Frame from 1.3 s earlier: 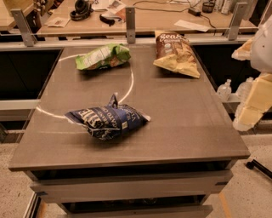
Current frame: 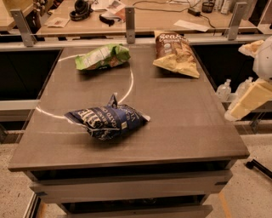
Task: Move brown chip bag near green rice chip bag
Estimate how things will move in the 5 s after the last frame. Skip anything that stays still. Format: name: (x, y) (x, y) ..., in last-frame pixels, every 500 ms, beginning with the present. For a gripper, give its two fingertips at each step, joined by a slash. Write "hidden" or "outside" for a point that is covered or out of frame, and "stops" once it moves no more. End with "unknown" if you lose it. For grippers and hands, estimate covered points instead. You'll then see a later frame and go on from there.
robot gripper: (229, 118)/(230, 111) (223, 101)/(224, 95) (215, 93)/(216, 87) (207, 89)/(208, 84) (196, 87)/(198, 82) (183, 86)/(186, 81) (173, 83)/(177, 78) (170, 77)/(174, 72) (172, 71)/(176, 64) (171, 67)/(175, 62) (171, 66)/(174, 61)

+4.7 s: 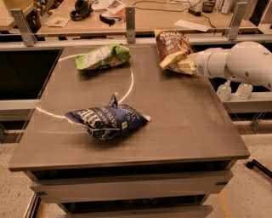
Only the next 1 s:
brown chip bag: (174, 52) (169, 51) (155, 52)
robot gripper: (171, 66)/(175, 61) (166, 65)/(169, 61) (150, 65)/(153, 60)

